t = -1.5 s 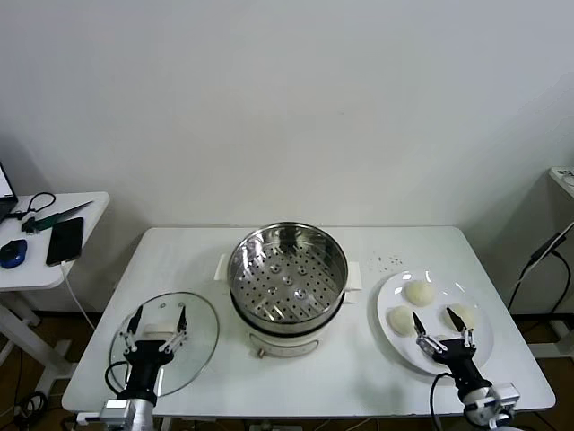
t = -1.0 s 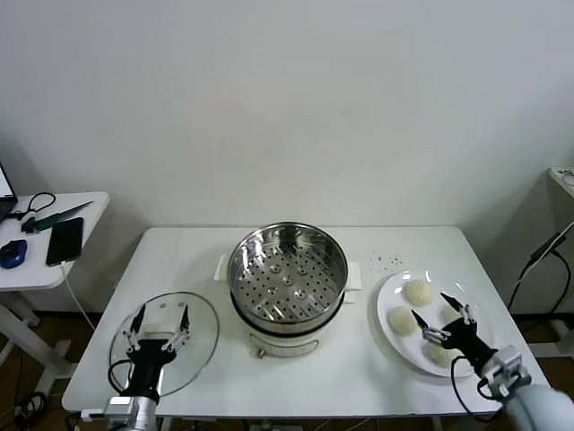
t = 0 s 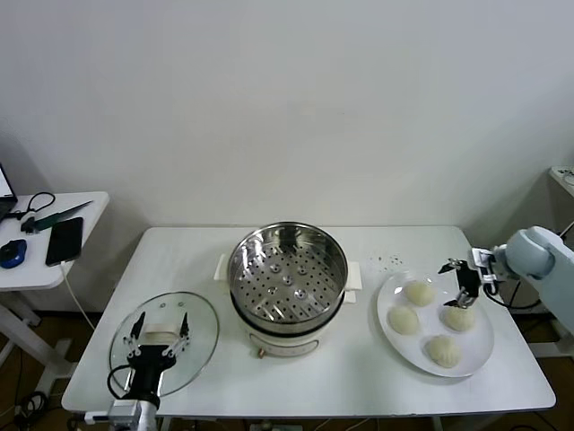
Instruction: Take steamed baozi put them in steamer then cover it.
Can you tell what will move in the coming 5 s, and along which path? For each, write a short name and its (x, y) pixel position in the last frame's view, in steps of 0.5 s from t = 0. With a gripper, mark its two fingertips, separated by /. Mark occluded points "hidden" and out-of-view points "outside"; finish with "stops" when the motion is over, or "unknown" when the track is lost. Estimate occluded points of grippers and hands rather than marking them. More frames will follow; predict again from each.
white baozi: (419, 292) (418, 291) (417, 291) (415, 282) (396, 250) (347, 202) (296, 225) (289, 257) stops
robot's left gripper: (144, 313)/(185, 313) (139, 314)/(180, 314) (138, 316)/(179, 316) (138, 318)/(179, 317) (136, 320)/(178, 320) (138, 323)/(180, 322) (136, 326)/(178, 326) (137, 328)/(179, 328) (138, 331)/(179, 331) stops
robot's right gripper: (439, 277)/(444, 309) (423, 281)/(432, 311) (416, 281)/(426, 309) (417, 279)/(426, 301) (387, 232)/(403, 253) (322, 201)/(348, 212) (279, 234)/(308, 236) (277, 260)/(304, 259) (275, 258)/(306, 258) (279, 242)/(312, 245) (336, 218)/(365, 241)

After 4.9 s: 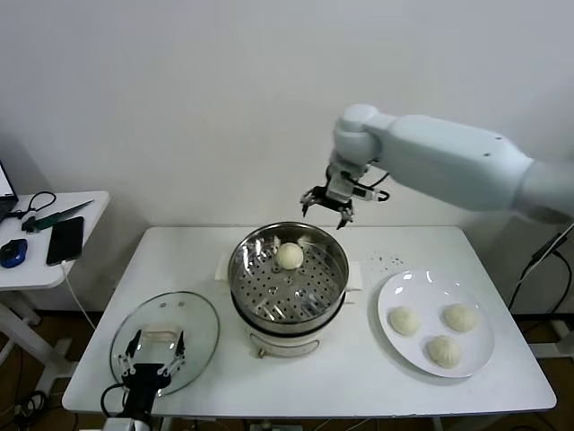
white baozi: (404, 321) (404, 321) (404, 321) (404, 321) (403, 320) (407, 303) (384, 244) (338, 243) (287, 260) (263, 277) (263, 281)
robot's left gripper: (140, 331)/(182, 331) (141, 332)/(183, 333) (138, 334)/(179, 335) (137, 337)/(178, 337) (137, 338)/(178, 338) (137, 340)/(179, 340) (144, 340)/(185, 342) (150, 336)/(191, 340) (150, 332)/(191, 335) stops
robot's right gripper: (320, 217)/(351, 235) (392, 253)/(408, 286) (414, 297)/(425, 329) (406, 308)/(415, 340) (403, 310)/(410, 339) (408, 295)/(415, 321) (382, 225)/(389, 252) (311, 214)/(318, 241) (271, 247)/(277, 274) (264, 269)/(269, 296) (266, 264)/(273, 295)

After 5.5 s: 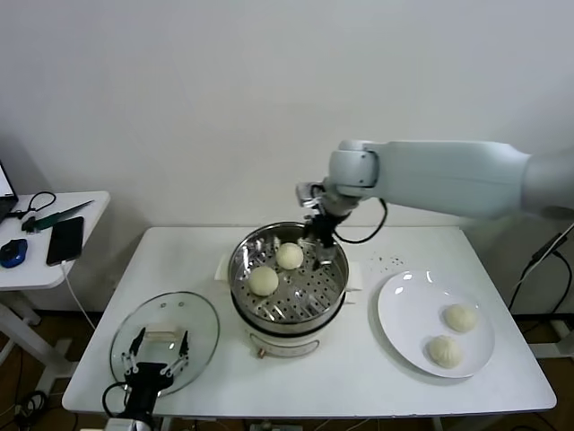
white baozi: (444, 351) (444, 351) (444, 351) (444, 351) (441, 333) (438, 315) (386, 240) (316, 252) (291, 295) (287, 307) (287, 307)
robot's left gripper: (145, 328)/(186, 331) (141, 330)/(183, 332) (139, 334)/(181, 336) (141, 338)/(182, 340) (141, 340)/(182, 342) (141, 342)/(182, 344) (140, 344)/(181, 346) (135, 344)/(177, 345) (135, 345)/(177, 346) stops
robot's right gripper: (318, 241)/(327, 273) (392, 270)/(405, 304) (432, 319)/(447, 355) (440, 336)/(456, 371) (440, 342)/(452, 370) (427, 301)/(443, 325) (366, 234)/(392, 249) (299, 258)/(329, 264) (277, 300)/(308, 300) (272, 312)/(308, 310) (280, 284)/(317, 286)

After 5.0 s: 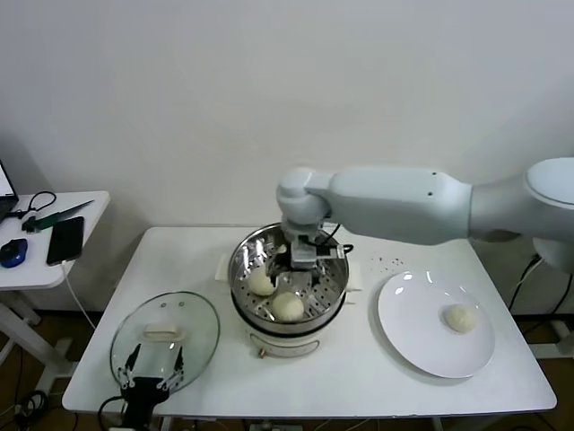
white baozi: (459, 317) (459, 317) (459, 317) (459, 317) (459, 317) (457, 313) (444, 292) (411, 259) (349, 229) (321, 250) (318, 272)
robot's left gripper: (140, 345)/(181, 347) (145, 338)/(186, 341) (144, 335)/(186, 338) (139, 338)/(181, 341) (137, 343)/(179, 345) (137, 344)/(179, 347) (138, 346)/(180, 348) (146, 342)/(187, 346) (154, 336)/(195, 340) stops
robot's right gripper: (280, 284)/(317, 286) (341, 229)/(370, 253) (420, 256)/(436, 288) (463, 293)/(476, 326) (466, 306)/(478, 338) (458, 307)/(469, 337) (456, 301)/(465, 326) (408, 245)/(415, 269) (345, 216)/(351, 241) (318, 243)/(324, 268) (320, 264)/(328, 289)

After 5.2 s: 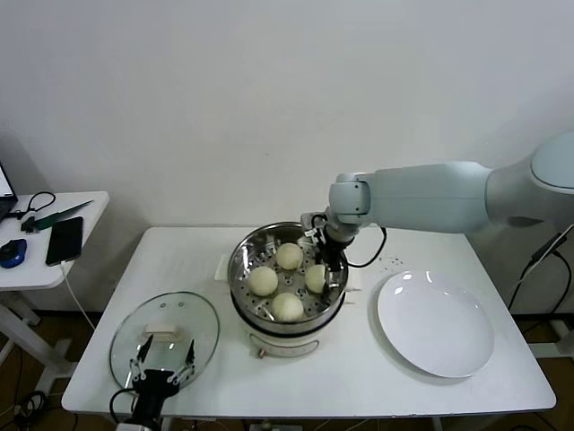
robot's left gripper: (153, 336)/(193, 340) (152, 335)/(192, 339) (143, 334)/(184, 336) (137, 334)/(179, 335) (122, 320)/(167, 326) (132, 297)/(157, 320) (151, 313)/(162, 337) (157, 314)/(163, 337) (158, 303)/(164, 324) (158, 302)/(162, 317) (158, 308)/(159, 311)
robot's right gripper: (320, 265)/(328, 294) (321, 256)/(329, 287) (324, 225)/(327, 259) (342, 204)/(328, 236) (382, 213)/(358, 236) (412, 240)/(384, 256) (431, 261)/(402, 274) (431, 269)/(402, 281) (429, 274)/(400, 287) (425, 275)/(396, 289) (424, 275)/(395, 289)

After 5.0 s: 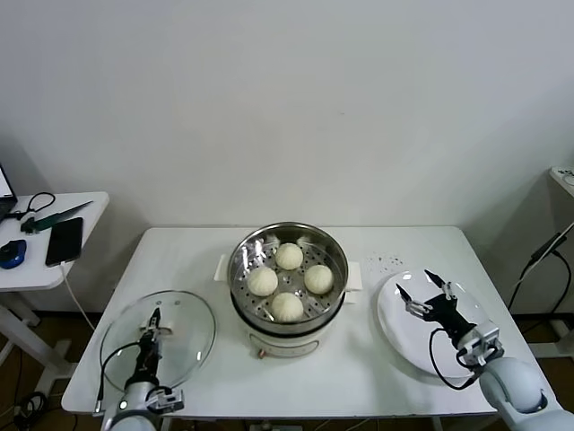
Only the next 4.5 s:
glass lid with white handle: (158, 342) (150, 318) (142, 294) (188, 275) (250, 266) (286, 268) (289, 272) stops
robot's left gripper: (158, 308)/(159, 311) (140, 298)/(141, 300) (129, 260)/(130, 262) (182, 231)/(182, 233) (245, 221)/(246, 224) (283, 229)/(283, 231) (290, 233)/(290, 235) (288, 235)/(289, 237) (289, 236)/(289, 238) (284, 231)/(286, 245)

